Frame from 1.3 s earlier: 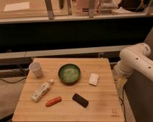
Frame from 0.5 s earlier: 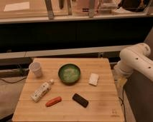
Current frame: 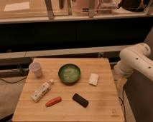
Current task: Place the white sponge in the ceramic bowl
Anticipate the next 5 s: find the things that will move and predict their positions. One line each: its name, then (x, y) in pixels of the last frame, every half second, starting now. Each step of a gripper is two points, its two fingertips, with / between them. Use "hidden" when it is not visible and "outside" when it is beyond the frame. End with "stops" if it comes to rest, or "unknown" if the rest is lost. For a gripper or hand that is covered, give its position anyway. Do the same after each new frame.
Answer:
robot's right gripper: (118, 88)/(113, 71) (118, 88)/(113, 71) (118, 88)/(113, 71) (118, 88)/(113, 71) (113, 87)/(107, 70) (110, 86)/(104, 70) (109, 85)/(101, 70) (107, 85)/(98, 71) (106, 86)/(96, 73) (104, 88)/(94, 75) (103, 89)/(92, 78)

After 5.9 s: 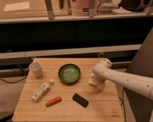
robot's right gripper: (100, 89)/(91, 80) (95, 86)/(92, 82) (87, 80)/(86, 79) (84, 78)/(83, 77) (80, 76)/(79, 75) (78, 76)/(76, 74) (87, 76)/(79, 69) (99, 77)/(90, 67) (98, 81)/(89, 70) (95, 84)/(86, 73) (93, 84)/(86, 76)

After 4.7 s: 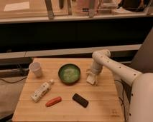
white sponge: (92, 79) (92, 78) (91, 78) (91, 77) (91, 77) (90, 76) (90, 75) (89, 74) (90, 73) (87, 71) (85, 69)
robot's right gripper: (95, 84)/(86, 74) (91, 83)/(87, 78) (89, 80)/(88, 79) (89, 80)/(88, 79) (88, 79)/(88, 79) (88, 78)/(87, 77) (87, 77)/(87, 76) (87, 76)/(87, 75) (88, 74)/(87, 74) (86, 71)/(86, 71) (83, 70)/(83, 69)

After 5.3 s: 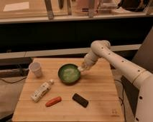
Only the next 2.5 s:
white sponge: (83, 68) (80, 68) (79, 68) (77, 68) (76, 68) (76, 68)
robot's right gripper: (81, 70)/(81, 69) (79, 70)/(78, 69) (77, 70)/(76, 69) (76, 70)/(76, 69) stops

